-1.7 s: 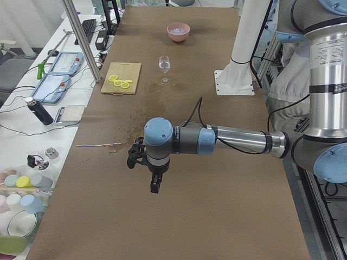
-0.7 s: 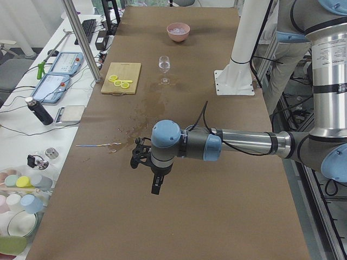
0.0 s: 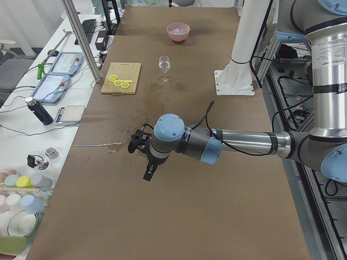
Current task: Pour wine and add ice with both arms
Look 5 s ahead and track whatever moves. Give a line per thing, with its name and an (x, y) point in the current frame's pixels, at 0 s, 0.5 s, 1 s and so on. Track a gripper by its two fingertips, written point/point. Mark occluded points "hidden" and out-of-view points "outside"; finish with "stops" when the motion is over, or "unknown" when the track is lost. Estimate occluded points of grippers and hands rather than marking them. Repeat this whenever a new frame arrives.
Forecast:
robot's left gripper: (147, 176)/(156, 158) (140, 161)/(151, 145) (130, 165)/(141, 149) (127, 162)/(137, 148) (132, 157)/(141, 143) (135, 152)/(143, 139) (136, 152)/(144, 139) (134, 153)/(141, 140) stops
robot's right gripper: (170, 9)/(170, 4) (169, 11)/(168, 6) (169, 13)/(168, 8) (169, 15)/(168, 11) (167, 17)/(166, 13) stops

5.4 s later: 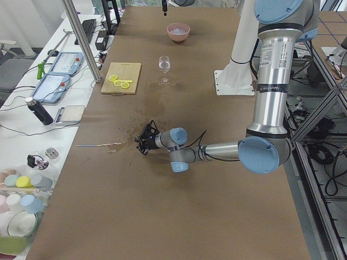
steel jigger: (139, 146) (140, 133) (140, 121) (139, 114) (135, 110) (133, 103) (131, 94) (131, 84) (142, 73) (149, 66) (153, 63)
robot's left gripper: (137, 149)/(140, 143) (140, 140)/(142, 137) (140, 124)/(142, 121) (140, 113)/(142, 111) (135, 110)/(137, 108) (133, 109)/(136, 106) (132, 103)/(134, 101) (130, 86)/(133, 85) (139, 74)/(142, 73) (146, 67)/(148, 67) (150, 64)/(152, 65)

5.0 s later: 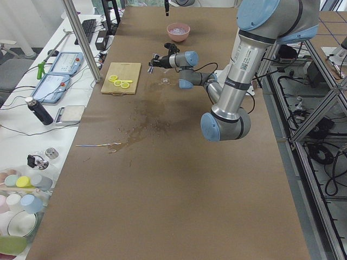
steel jigger: (153, 63) (156, 60) (157, 59) (156, 60) (156, 58) (157, 56) (157, 54) (147, 65) (131, 84) (119, 107) (109, 131)
robot's left gripper: (149, 65)/(152, 65) (153, 61)/(155, 63) (152, 59)/(154, 61) (152, 59)/(153, 62) (152, 59)/(153, 62) (154, 57)/(155, 60) (154, 53)/(155, 57) (144, 55)/(145, 58) (126, 81)/(128, 81) (109, 112)/(110, 110) (107, 137)/(108, 134)
robot's right gripper: (167, 17)/(167, 14) (167, 17)/(167, 14) (167, 17)/(167, 13) (167, 17)/(166, 13) (167, 17)/(167, 13) (167, 17)/(167, 14) (167, 17)/(167, 14) (167, 17)/(166, 14) (165, 15)/(165, 12) (162, 13)/(162, 9) (160, 12)/(159, 8)

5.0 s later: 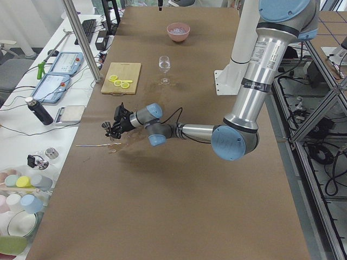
steel jigger: (109, 131) (114, 137) (119, 144) (122, 147) stops
robot's left gripper: (107, 135)/(107, 132) (112, 150)/(113, 146) (117, 150)/(118, 147) (120, 151)/(120, 147) (125, 154)/(128, 141) (139, 161)/(142, 146) (147, 174)/(149, 157) (149, 174)/(150, 157) (145, 168)/(145, 151) (147, 157)/(147, 143) (147, 160)/(148, 143)
robot's right gripper: (160, 12)/(159, 8) (159, 12)/(158, 8) (159, 14)/(158, 9) (159, 15)/(158, 10) (159, 15)/(158, 11) (159, 19)/(158, 14) (167, 24)/(166, 19) (178, 25)/(177, 20) (179, 25)/(180, 20) (178, 26)/(179, 21) (177, 29)/(178, 23)

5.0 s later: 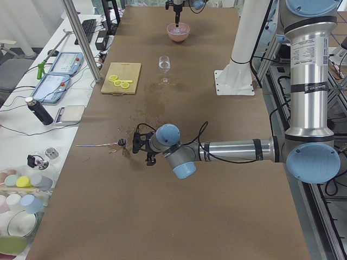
clear ice cube: (177, 31) (177, 31) (177, 31) (177, 31) (176, 30) (172, 33) (165, 38) (162, 45) (161, 52) (163, 59) (164, 66)
robot's left gripper: (147, 160)/(148, 143) (151, 162)/(152, 145) (152, 162)/(153, 145) (152, 162)/(153, 145) (152, 162)/(153, 145) (153, 163)/(154, 146) (154, 166)/(155, 149) (155, 167)/(155, 150) (155, 167)/(155, 150) (154, 167)/(154, 150) (152, 170)/(152, 153)
robot's right gripper: (177, 29)/(178, 23) (175, 31)/(178, 26) (175, 33)/(177, 29) (176, 33)/(177, 31) (176, 32)/(176, 30) (169, 32)/(169, 31) (162, 40)/(163, 39) (157, 52)/(159, 50) (156, 54)/(158, 53) (155, 53)/(161, 50) (153, 40)/(157, 36)

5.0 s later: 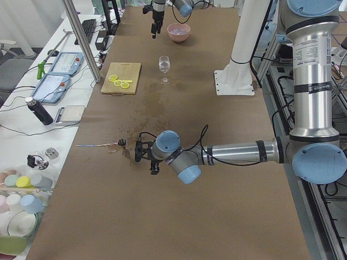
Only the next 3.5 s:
robot's left gripper: (152, 169)/(153, 152) (143, 182)/(147, 165) (132, 185)/(139, 168) (149, 178)/(154, 160) (156, 184)/(161, 165) (155, 183)/(160, 165) stops
robot's right gripper: (153, 41)/(158, 37) (151, 24)/(154, 19) (154, 16)/(155, 11) (158, 9)/(157, 3) (164, 5)/(162, 0) stops

